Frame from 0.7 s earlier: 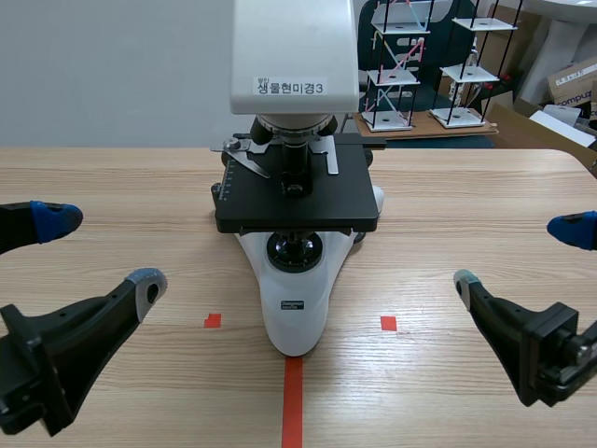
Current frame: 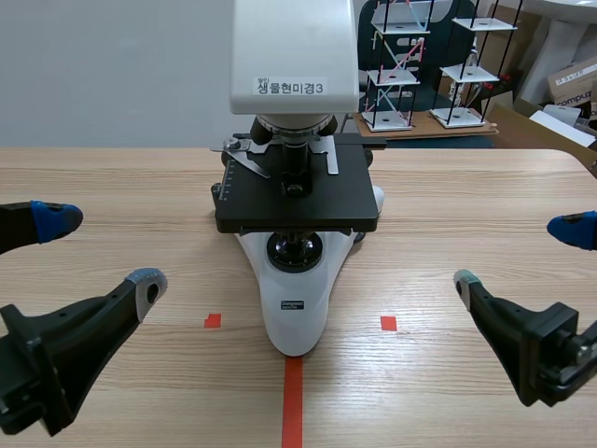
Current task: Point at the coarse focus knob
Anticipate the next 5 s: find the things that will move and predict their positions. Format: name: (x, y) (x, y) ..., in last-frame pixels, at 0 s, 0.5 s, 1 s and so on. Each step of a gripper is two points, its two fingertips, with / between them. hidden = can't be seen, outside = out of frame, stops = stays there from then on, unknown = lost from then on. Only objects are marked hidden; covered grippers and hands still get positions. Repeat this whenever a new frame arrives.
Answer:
right gripper: (548, 227)/(459, 275) (548, 227)/(459, 275) (545, 229)/(464, 272) (524, 230)/(484, 246) (502, 170)/(490, 169) (477, 64)/(469, 63) (429, 78)/(424, 79) (382, 93)/(378, 96) (372, 96)/(369, 99) stops

